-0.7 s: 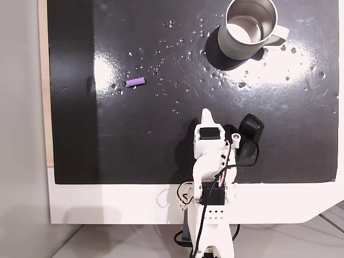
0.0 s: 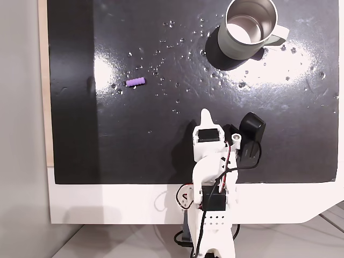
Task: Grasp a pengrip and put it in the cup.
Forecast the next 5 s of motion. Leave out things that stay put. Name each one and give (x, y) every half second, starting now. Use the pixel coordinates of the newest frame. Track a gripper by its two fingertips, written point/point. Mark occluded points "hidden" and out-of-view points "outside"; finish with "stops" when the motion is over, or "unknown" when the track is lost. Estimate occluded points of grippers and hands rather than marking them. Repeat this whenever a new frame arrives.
purple pen grip: (135, 82) hidden hidden hidden hidden hidden hidden hidden hidden (242, 31) (253, 19)
gripper: (206, 115)/(206, 114) (182, 109)/(182, 109) (150, 91)/(150, 91) (133, 86)/(133, 86) (128, 93)/(127, 77) (133, 95)/(132, 79) (138, 91)/(139, 78) (142, 88)/(142, 88) (179, 63)/(179, 63) (248, 35)/(248, 35) (253, 24)/(254, 22)

